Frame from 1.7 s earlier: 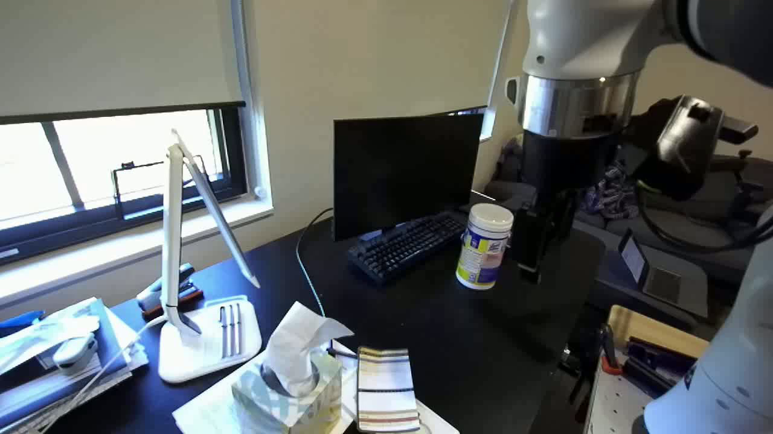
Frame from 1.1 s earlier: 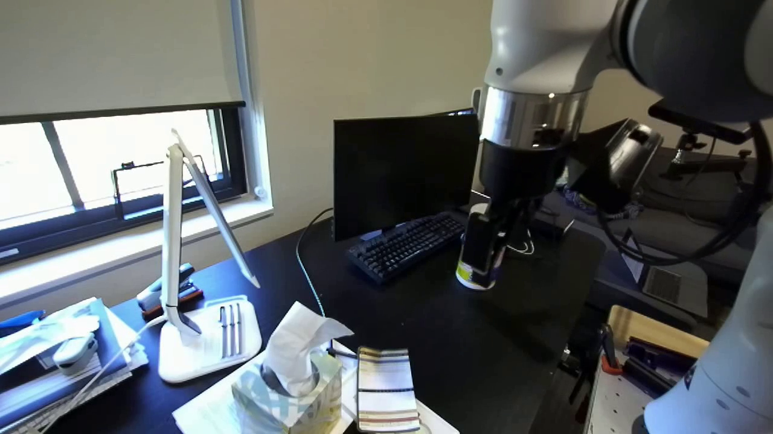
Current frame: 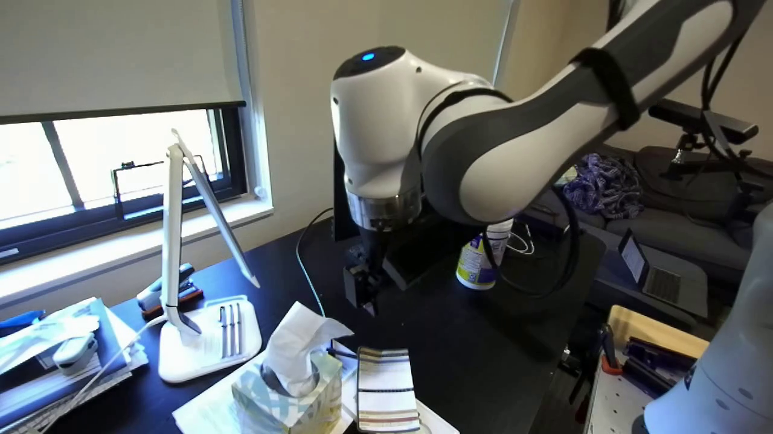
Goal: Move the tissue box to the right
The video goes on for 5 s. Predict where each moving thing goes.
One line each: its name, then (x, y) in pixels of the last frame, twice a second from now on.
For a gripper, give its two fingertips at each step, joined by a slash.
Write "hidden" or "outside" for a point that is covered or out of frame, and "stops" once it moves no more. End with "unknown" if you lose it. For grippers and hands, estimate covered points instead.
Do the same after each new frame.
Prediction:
patterned tissue box: (289, 400) (289, 400) (289, 400) (289, 400) (289, 400) (289, 400) (289, 400) (289, 400) (290, 398) (283, 395) (284, 354)
black robot gripper: (367, 315)/(407, 276) (335, 332)/(374, 291) (322, 338)/(360, 296) (319, 344)/(355, 300) (319, 347)/(351, 303) (318, 350)/(347, 305) (308, 360)/(336, 314) (297, 379)/(323, 333) (298, 383)/(314, 354) (301, 377)/(306, 369) (303, 339)/(308, 332)

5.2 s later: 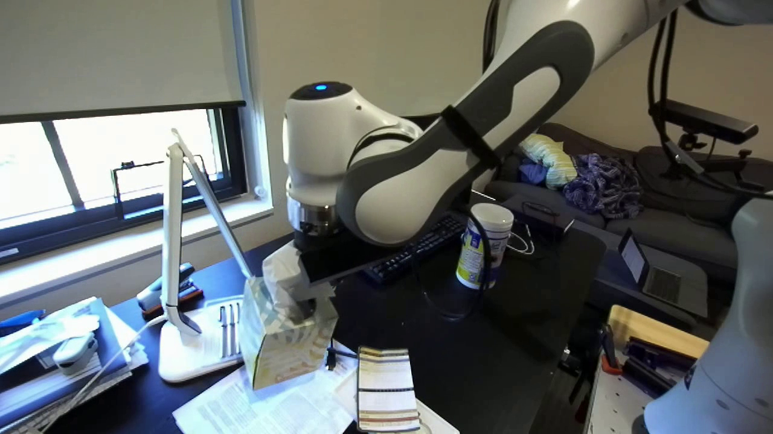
patterned tissue box: (287, 329) (356, 307) (367, 300) (396, 275) (420, 283) (436, 288) (453, 286) (457, 286) (464, 291) (461, 288) (455, 285)
black robot gripper: (304, 316)/(309, 310) (369, 295)/(374, 289) (380, 288)/(386, 282) (411, 263)/(417, 260) (439, 271)/(445, 268) (457, 276)/(463, 273) (474, 275)/(480, 274) (477, 274)/(487, 276) (466, 269)/(498, 287) (457, 265)/(499, 287) (450, 272)/(492, 293)

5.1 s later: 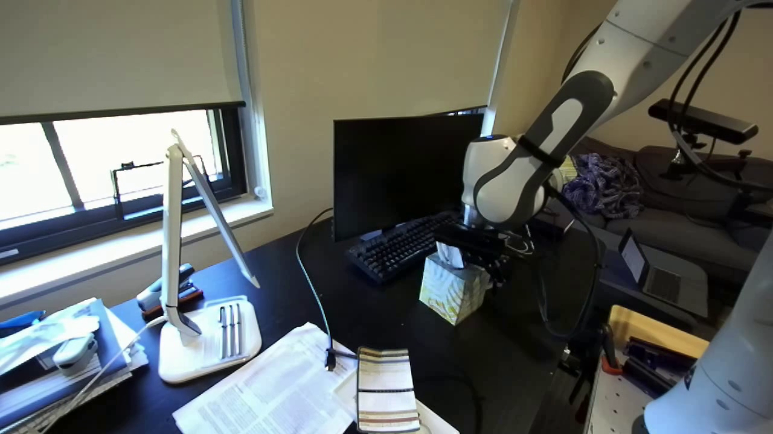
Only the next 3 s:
black robot gripper: (449, 272)/(492, 294) (451, 273)/(495, 293) (453, 273)/(499, 291) (454, 273)/(503, 288) (456, 256)/(503, 272) (460, 246)/(508, 262) (475, 236)/(526, 251)

